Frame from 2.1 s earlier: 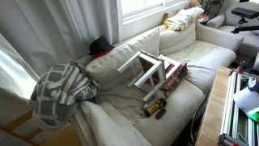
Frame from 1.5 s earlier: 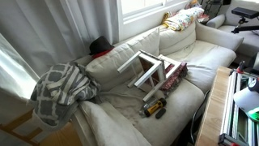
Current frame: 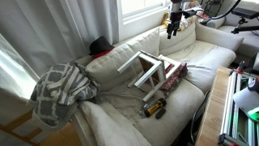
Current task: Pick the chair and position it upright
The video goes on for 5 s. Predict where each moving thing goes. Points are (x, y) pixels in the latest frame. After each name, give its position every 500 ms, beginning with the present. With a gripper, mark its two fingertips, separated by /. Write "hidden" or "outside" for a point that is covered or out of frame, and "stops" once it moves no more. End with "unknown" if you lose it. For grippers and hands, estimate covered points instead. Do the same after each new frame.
gripper: (174, 36)/(169, 39) (172, 37)/(168, 40) (169, 44)/(167, 47) (169, 47)/(167, 49) (171, 51)/(170, 53) (174, 56)/(172, 57) (176, 59)/(173, 60) (175, 60)/(171, 61) (176, 62)/(171, 63) stops

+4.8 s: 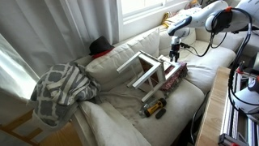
small white wooden chair: (149, 73) (149, 73) (149, 73) (149, 73) (149, 73) (148, 74) (148, 74) (147, 75) (146, 75) (145, 75) (143, 74)
gripper: (176, 63)/(172, 62) (177, 61)/(172, 61) (176, 62)/(171, 63) (176, 64)/(172, 65) (175, 64)/(172, 65) (175, 64)/(172, 65) (175, 63)/(172, 64) (174, 62)/(172, 62) (175, 63)/(172, 63) (172, 63)/(168, 62) (170, 62)/(168, 61)

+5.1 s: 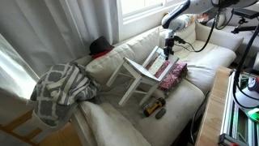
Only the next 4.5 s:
small white wooden chair: (143, 74) (141, 73) (140, 73) (140, 72) (140, 73) (139, 75) (137, 77) (134, 79) stops
gripper: (169, 61)/(167, 61) (166, 58)/(165, 58) (164, 55)/(163, 55) (163, 53)/(162, 52) (163, 53)/(162, 52) (165, 53)/(161, 52) (164, 57)/(160, 53) (156, 58)/(151, 55) (157, 48)/(153, 45) (165, 31)/(161, 28)

